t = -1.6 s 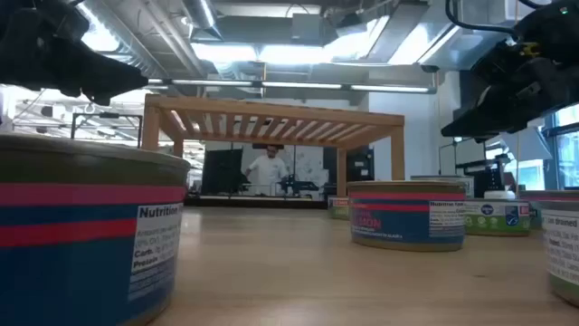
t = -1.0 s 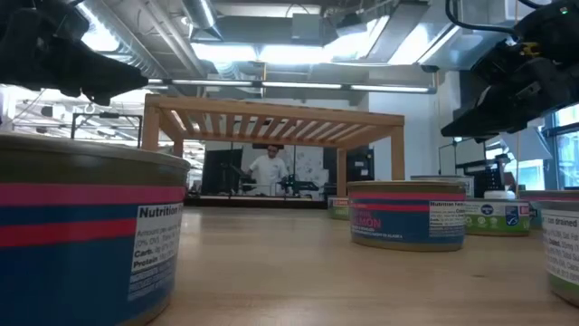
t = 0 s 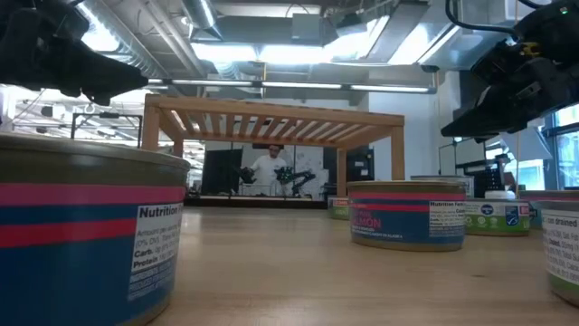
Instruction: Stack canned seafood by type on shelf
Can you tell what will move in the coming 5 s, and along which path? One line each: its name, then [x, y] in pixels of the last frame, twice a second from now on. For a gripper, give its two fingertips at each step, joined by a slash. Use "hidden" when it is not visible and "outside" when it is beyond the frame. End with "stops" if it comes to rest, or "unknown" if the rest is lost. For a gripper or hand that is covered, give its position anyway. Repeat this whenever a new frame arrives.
robot's left gripper: [147, 80]/[139, 73] [147, 80]/[139, 73] [147, 81]/[139, 72] [148, 60]/[141, 48] [154, 44]/[146, 31] [183, 39]/[177, 27] [232, 14]/[227, 3] outside [261, 9]/outside [262, 14]/[251, 3] [262, 15]/[251, 3]
robot's right gripper: [442, 132]/[441, 132] [439, 131]/[438, 131] [437, 128]/[437, 129] [430, 102]/[428, 105] [437, 79]/[425, 94] [449, 31]/[426, 53] outside [475, 24]/[418, 33] [497, 155]/[431, 138] [491, 184]/[441, 168] [480, 213]/[442, 198]

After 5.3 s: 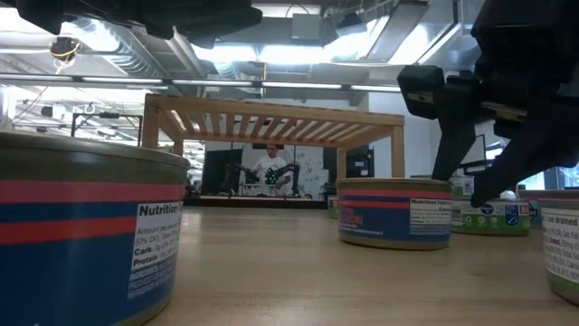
blue and pink salmon can: [394, 214] [385, 211] [384, 211] [385, 210] [385, 210] [384, 210] [380, 207] [375, 203] [361, 195] [349, 188] [347, 185]
robot's left gripper: [262, 15]/[251, 3] [262, 15]/[251, 3] [262, 14]/[251, 3] [283, 7]/outside [355, 78]/[356, 77] [347, 92]/[349, 99] [338, 106]/[337, 122] [331, 157]/[308, 196] [339, 158]/[320, 201] stops
robot's right gripper: [473, 212]/[437, 197] [443, 209]/[416, 193] [433, 203]/[426, 198] [426, 196]/[425, 196] [420, 191]/[420, 191] [417, 187]/[417, 187] [415, 186]/[415, 186] [396, 173]/[396, 173] [380, 165]/[380, 165] [361, 150]/[361, 150] [345, 138]/[345, 138]

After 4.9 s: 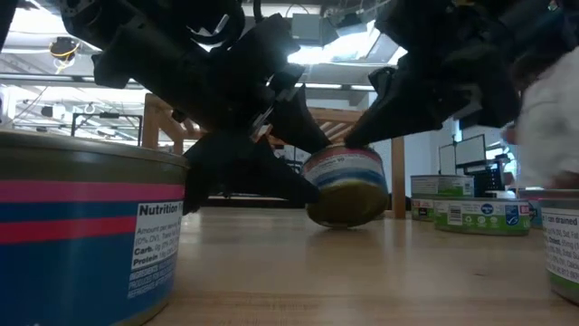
blue and pink salmon can: [345, 186] [356, 184] [365, 187] [365, 187] [365, 187] [363, 186] [347, 183] [336, 183] [329, 153] [311, 80] [273, 41]
robot's left gripper: [337, 160]/[322, 200] [336, 162]/[324, 198] [335, 162]/[326, 197] [336, 162]/[326, 197] [336, 162]/[326, 197] [336, 162]/[326, 196] [337, 160]/[327, 195] [335, 166]/[327, 191] [336, 156]/[328, 183] [314, 72]/[314, 91] [269, 6]/[271, 24]
robot's right gripper: [346, 141]/[346, 141] [338, 128]/[338, 128] [339, 125]/[339, 125] [368, 125]/[367, 124] [398, 184]/[397, 183] [397, 203]/[396, 202] [384, 192]/[383, 192] [383, 192]/[382, 192] [380, 184]/[375, 181] [387, 129]/[375, 128] [402, 105]/[383, 104]

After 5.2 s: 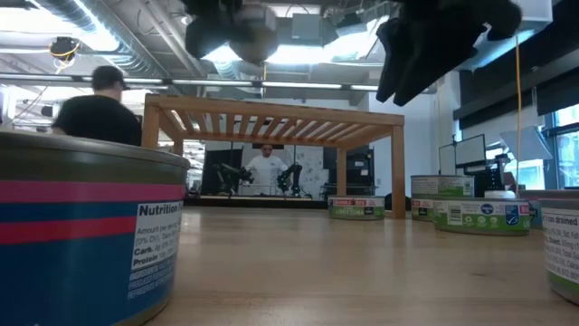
blue and pink salmon can: [252, 34] [240, 57] [229, 79] [222, 92] [222, 92] [222, 92] [221, 92] [222, 91] [226, 90] stops
robot's left gripper: [253, 22]/[254, 40] [231, 69]/[227, 86] [229, 87]/[224, 103] [228, 90]/[222, 105] [228, 90]/[223, 106] [227, 91]/[225, 105] [227, 88]/[225, 103] [226, 88]/[225, 103] [231, 83]/[227, 98] stops
robot's right gripper: [394, 105]/[379, 101] [315, 85]/[315, 77] [289, 84]/[296, 83] [290, 88]/[297, 88] [292, 90]/[298, 89] [292, 90]/[298, 89] [291, 91]/[297, 91] [287, 100]/[293, 99] [262, 79]/[271, 80] [251, 76]/[261, 79] [251, 77]/[262, 79]

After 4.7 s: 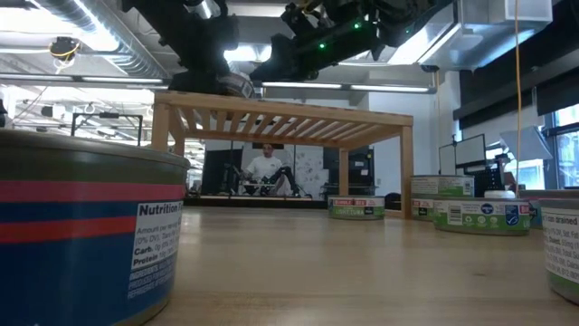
robot's left gripper: [233, 84]/[230, 99] [233, 84]/[229, 100] [233, 84]/[230, 99] [233, 85]/[230, 100] [232, 87]/[228, 102] [232, 92]/[228, 106] [233, 87]/[228, 108] [235, 79]/[231, 99] [231, 78]/[232, 94] [231, 56]/[232, 73] [220, 39]/[222, 39]

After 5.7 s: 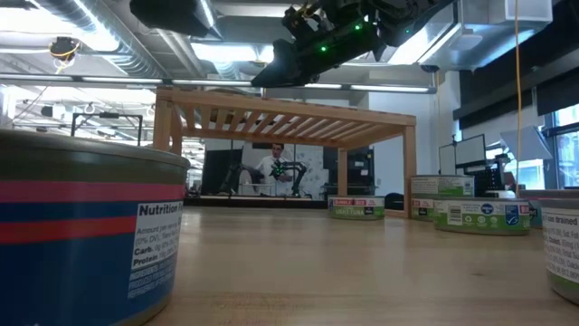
robot's left gripper: [208, 35]/[196, 10] [228, 38]/[203, 3] [262, 20]/outside [288, 24]/outside outside [61, 56]/outside [11, 133]/outside outside outside outside/[1, 146] outside
robot's right gripper: [253, 83]/[263, 85] [281, 78]/[286, 81] [337, 54]/[331, 70] [411, 26]/[388, 58] [375, 7]/[353, 42] [335, 56]/[326, 79] [328, 26]/[320, 61] [302, 70]/[302, 112] [294, 51]/[295, 107] [291, 54]/[293, 108] [288, 51]/[291, 106]

